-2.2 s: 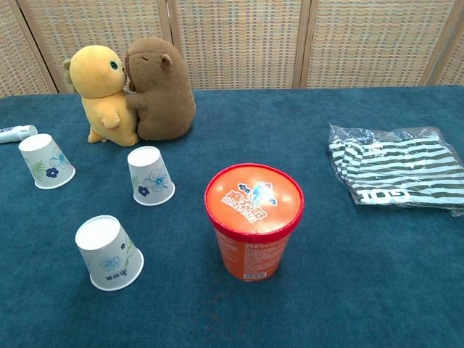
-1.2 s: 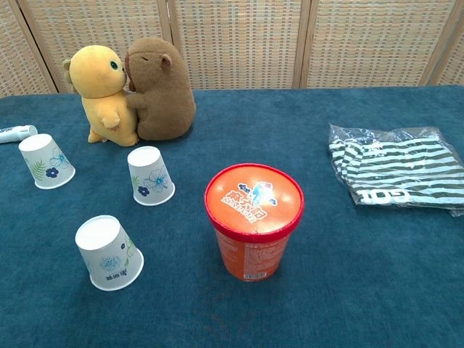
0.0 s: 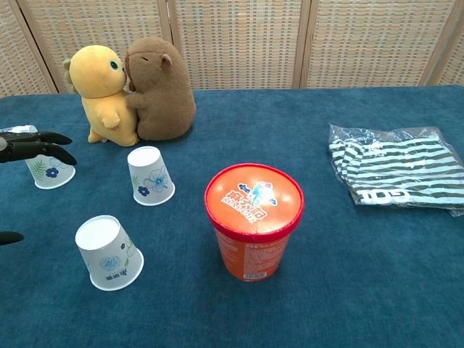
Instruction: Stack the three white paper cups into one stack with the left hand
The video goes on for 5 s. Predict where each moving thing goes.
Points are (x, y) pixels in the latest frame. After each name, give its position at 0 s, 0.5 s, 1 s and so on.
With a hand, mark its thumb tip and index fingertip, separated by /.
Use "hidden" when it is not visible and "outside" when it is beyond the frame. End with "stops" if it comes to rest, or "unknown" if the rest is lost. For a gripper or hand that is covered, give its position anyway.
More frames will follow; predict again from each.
white paper cup with blue round flower print: (109, 252) (109, 252) (109, 252) (109, 252) (111, 243) (115, 196) (127, 142) (138, 135) (140, 138) (144, 155) (148, 172)
five-fingered robot hand: (22, 236)/(75, 163) (60, 242)/(112, 178) (70, 251)/(121, 193) (82, 256)/(124, 208) (89, 248)/(117, 210) (93, 199)/(117, 163) (107, 143)/(126, 108) (121, 133)/(138, 102) (125, 136)/(140, 107) (106, 135)/(130, 97) (69, 133)/(100, 85)

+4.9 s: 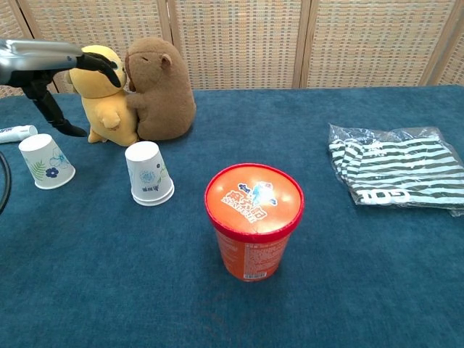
white paper cup with fern and flower print: (47, 162) (47, 162) (47, 162) (47, 162) (47, 162) (46, 162) (49, 154) (70, 117) (107, 120) (125, 128) (135, 144)
five-fingered robot hand: (86, 134)/(119, 86) (0, 130)/(25, 81) (4, 146)/(27, 106) (11, 154)/(38, 119) (16, 160)/(38, 128) (25, 160)/(40, 135) (29, 152)/(42, 127) (45, 113)/(61, 85) (82, 114)/(99, 86) (102, 122)/(118, 95) (108, 131)/(128, 96)

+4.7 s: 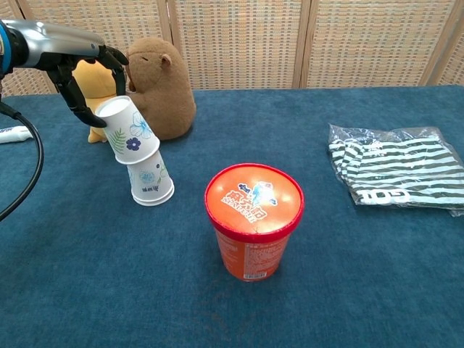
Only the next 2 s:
white paper cup with fern and flower print: (128, 130) (140, 153) (147, 167) stops
five-fingered robot hand: (106, 125)/(121, 98) (109, 135)/(133, 94) (94, 139)/(124, 81) (67, 136)/(101, 65) outside

